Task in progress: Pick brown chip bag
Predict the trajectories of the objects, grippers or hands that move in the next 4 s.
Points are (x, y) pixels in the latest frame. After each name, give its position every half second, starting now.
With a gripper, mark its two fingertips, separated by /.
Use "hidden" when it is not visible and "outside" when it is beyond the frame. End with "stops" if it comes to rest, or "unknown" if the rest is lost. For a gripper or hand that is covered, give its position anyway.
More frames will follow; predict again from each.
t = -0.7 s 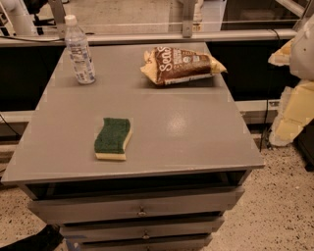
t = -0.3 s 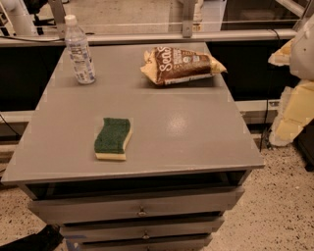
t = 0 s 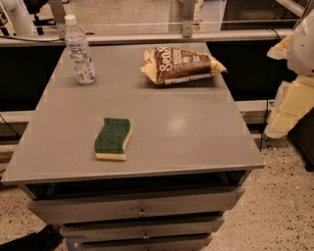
brown chip bag: (181, 66) (181, 66) (181, 66) (181, 66) (179, 66) (176, 67) (173, 60) (170, 49) (167, 39)
robot gripper with yellow fingers: (270, 134)/(268, 54) (240, 111)/(248, 43) (209, 92)/(224, 35) (186, 85)/(202, 37) (175, 78)/(188, 44) (170, 71)/(176, 53) (167, 58)/(171, 47) (167, 43)/(169, 34) (166, 27)/(167, 20)

